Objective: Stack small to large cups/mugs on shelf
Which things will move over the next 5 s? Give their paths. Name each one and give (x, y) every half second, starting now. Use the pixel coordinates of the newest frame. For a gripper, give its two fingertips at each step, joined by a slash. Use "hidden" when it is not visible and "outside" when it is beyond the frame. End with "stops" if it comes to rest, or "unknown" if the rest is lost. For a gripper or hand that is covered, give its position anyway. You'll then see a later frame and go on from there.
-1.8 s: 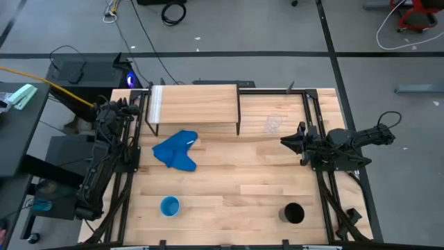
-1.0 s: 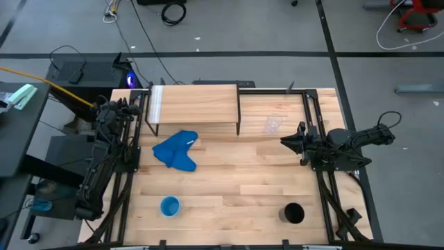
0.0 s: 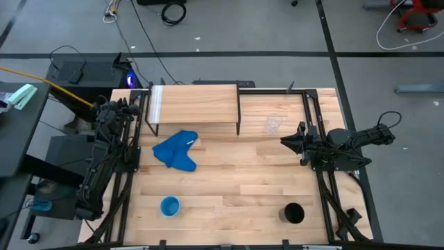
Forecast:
left gripper: (140, 112)/(140, 110) (140, 112)/(140, 110) (140, 112)/(140, 110) (140, 112)/(140, 110) (140, 113)/(140, 111) (138, 109)/(138, 107) (136, 105)/(135, 103) (134, 102)/(134, 100) (137, 96)/(136, 94) (123, 89)/(121, 88) (114, 80)/(112, 80)
right gripper: (281, 139)/(281, 142) (281, 139)/(281, 142) (281, 139)/(281, 142) (281, 139)/(281, 142) (281, 139)/(281, 142) (281, 138)/(281, 141) (281, 137)/(281, 139) (282, 134)/(282, 136) (286, 128)/(285, 130) (300, 112)/(299, 114) (316, 96)/(315, 98)

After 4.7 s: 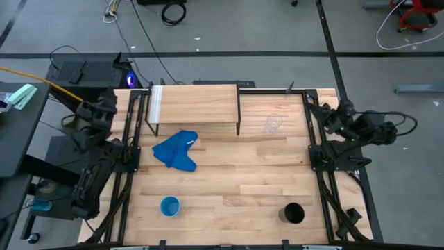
left gripper: (112, 87)/(110, 87) (115, 75)/(113, 75) (130, 73)/(129, 72) (136, 80)/(135, 78) (138, 86)/(138, 84) (139, 87)/(138, 85) (141, 86)/(140, 84) (144, 85)/(143, 83) stops
right gripper: (308, 103)/(307, 106) (321, 91)/(320, 93) (325, 87)/(324, 89) (322, 88)/(321, 93) (306, 93)/(308, 104) (286, 100)/(287, 112) (278, 107)/(278, 119) (276, 111)/(275, 122) (275, 112)/(272, 122) (274, 114)/(271, 122) (273, 117)/(272, 121)

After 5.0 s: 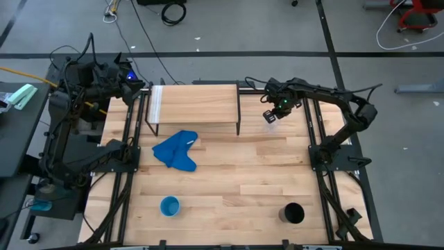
clear plastic cup: (271, 124) (274, 124) (263, 138) (244, 146) (229, 153) (228, 157) stops
left gripper: (146, 84)/(145, 82) (146, 84)/(145, 82) (149, 83)/(148, 81) (152, 85)/(151, 83) (154, 87)/(153, 85) (154, 88)/(154, 86) (155, 88)/(154, 86) (155, 88)/(154, 86) (155, 88)/(154, 86) (155, 89)/(154, 87) (157, 92)/(156, 90)
right gripper: (273, 117)/(272, 121) (277, 117)/(277, 120) (268, 132)/(268, 135) (248, 141)/(247, 144) (232, 149)/(231, 152) (230, 152)/(229, 155) (229, 153)/(228, 157) (231, 149)/(228, 159) (248, 150)/(247, 162) (287, 164)/(292, 176) (317, 203)/(327, 210)

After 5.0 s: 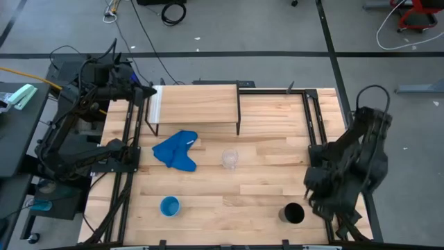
dark metal cup: (291, 213) (291, 213) (291, 213) (285, 212) (279, 210) (273, 209) (239, 176) (213, 153) (209, 156) stops
right gripper: (317, 203)/(327, 210) (298, 207)/(307, 215) (292, 210)/(301, 217) (287, 209)/(294, 214) (283, 208)/(288, 212) (278, 208)/(281, 210) (247, 173)/(249, 176) (219, 150)/(220, 153) (213, 153)/(212, 156) stops

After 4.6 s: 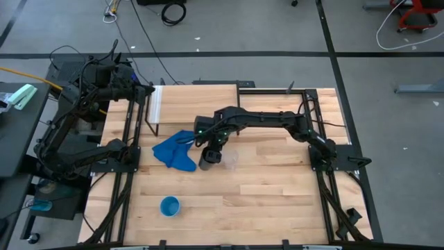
right gripper: (212, 154)/(211, 158) (210, 151)/(210, 154) (209, 147)/(208, 151) (209, 150)/(208, 153) (209, 149)/(207, 157) (209, 147)/(206, 159) (208, 147)/(205, 158) (223, 136)/(220, 148) (244, 147)/(243, 160) (235, 156)/(236, 169) (232, 150)/(233, 163)

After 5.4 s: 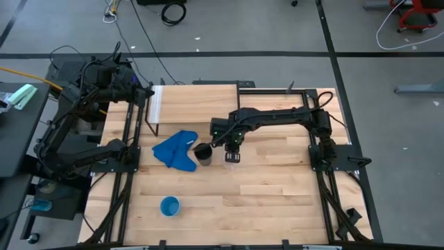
clear plastic cup: (230, 159) (230, 159) (230, 159) (230, 159) (230, 148) (231, 131) (232, 115) (224, 105) (218, 97) (219, 96) (221, 95)
left gripper: (155, 92)/(154, 90) (155, 92)/(154, 90) (155, 93)/(154, 91) (155, 93)/(155, 91) (156, 93)/(156, 91) (158, 93)/(157, 91) (160, 92)/(159, 90) (160, 91)/(160, 89) (161, 89)/(161, 87) (164, 89)/(163, 86) (166, 88)/(165, 86)
right gripper: (232, 149)/(232, 162) (231, 151)/(231, 163) (232, 151)/(232, 162) (231, 153)/(231, 159) (233, 143)/(233, 147) (237, 125)/(237, 128) (240, 106)/(241, 110) (231, 97)/(231, 101) (224, 90)/(224, 94) stops

